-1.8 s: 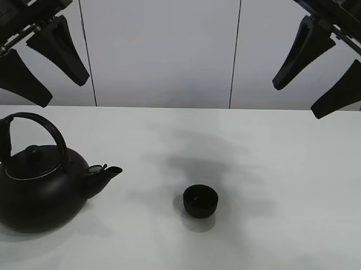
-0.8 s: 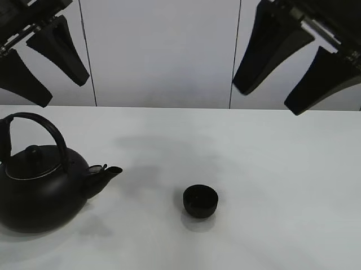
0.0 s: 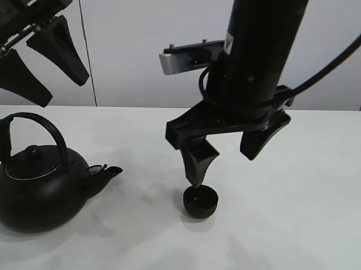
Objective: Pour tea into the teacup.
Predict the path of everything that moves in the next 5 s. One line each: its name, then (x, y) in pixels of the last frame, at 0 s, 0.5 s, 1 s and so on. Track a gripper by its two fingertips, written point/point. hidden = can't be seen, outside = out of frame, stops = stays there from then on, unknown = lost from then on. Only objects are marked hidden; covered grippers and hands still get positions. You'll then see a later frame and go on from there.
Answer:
small black teacup: (200, 201) (198, 202) (196, 203) (194, 203) (191, 202) (185, 193) (165, 159) (155, 169) (147, 175) (149, 176) (148, 178)
right gripper: (196, 186)/(248, 157) (181, 215)/(233, 189) (170, 238)/(219, 215) (175, 231)/(215, 214) (172, 223)/(210, 208) (170, 212)/(204, 200) (148, 177)/(182, 167) (138, 184)/(172, 176) (130, 189)/(164, 184) (132, 190)/(166, 184) (128, 185)/(167, 179)

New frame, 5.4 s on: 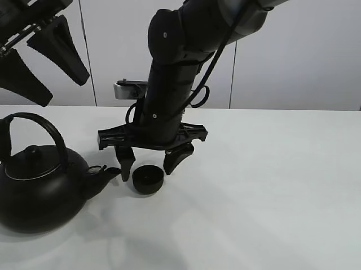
left gripper: (85, 82)/(48, 103) (85, 81)/(48, 103) (85, 81)/(49, 102) (85, 81)/(49, 102) (85, 81)/(49, 102) (85, 81)/(49, 102) (86, 80)/(49, 101) (87, 77)/(51, 98) (88, 67)/(52, 86) outside outside
right gripper: (125, 181)/(168, 174) (198, 121)/(240, 117) (275, 74)/(318, 70) outside outside outside outside outside outside outside outside

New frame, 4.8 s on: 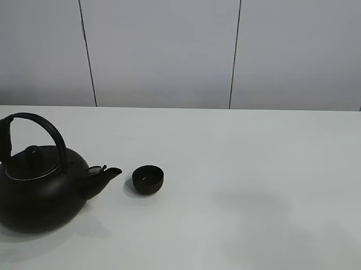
black teapot: (44, 181) (44, 181) (44, 181) (44, 181) (44, 181) (44, 181) (44, 181) (44, 180) (35, 163) (32, 146) (39, 149)
left gripper: outside outside outside outside (21, 141)/(0, 164) (27, 145)/(6, 167) (19, 140)/(9, 165) (18, 139)/(9, 163) (7, 118)/(0, 142) (3, 99)/(0, 121) (9, 101)/(1, 121)

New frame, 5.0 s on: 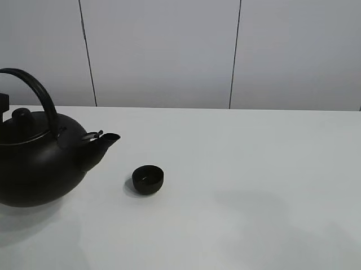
black teapot: (38, 150) (49, 143) (57, 119) (58, 102) (57, 107) (59, 109) (60, 108) (60, 108) (60, 111) (60, 111) (72, 108)
left gripper: (8, 102)/(0, 122) (21, 96)/(13, 113) (32, 72)/(22, 86) (34, 56)/(24, 68) (35, 61)/(24, 72) (35, 64)/(25, 73) (36, 63)/(26, 71) (36, 63)/(26, 71) (38, 65)/(28, 74) (38, 65)/(28, 74) (46, 64)/(37, 70)

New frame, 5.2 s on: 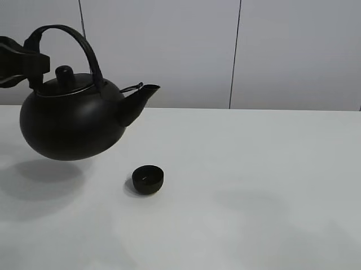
black teapot: (77, 106) (77, 125) (74, 134) (68, 130) (68, 127) (68, 127) (66, 130) (61, 136) (61, 136) (66, 140) (66, 139)
left gripper: (49, 63)/(41, 68) (53, 83)/(49, 92) (54, 92)/(56, 109) (48, 89)/(51, 106) (47, 87)/(50, 103) (47, 86)/(50, 102) (47, 89)/(50, 107) (46, 93)/(51, 114) (45, 93)/(50, 115) (50, 98)/(56, 117) (53, 96)/(58, 117)

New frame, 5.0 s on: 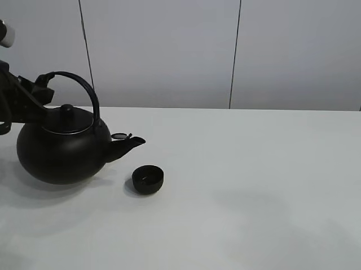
black teapot: (67, 138) (63, 140) (62, 141) (61, 141) (60, 141) (60, 143) (59, 145) (56, 150) (50, 162) (47, 167) (46, 171)
left gripper: (53, 96)/(58, 117) (52, 97)/(57, 122) (52, 97)/(56, 124) (52, 97)/(56, 125) (52, 97)/(55, 125) (44, 100)/(50, 124) (35, 104)/(43, 123) (27, 111)/(37, 126) (23, 123)/(33, 140) (19, 131)/(30, 149) (17, 134)/(25, 154)

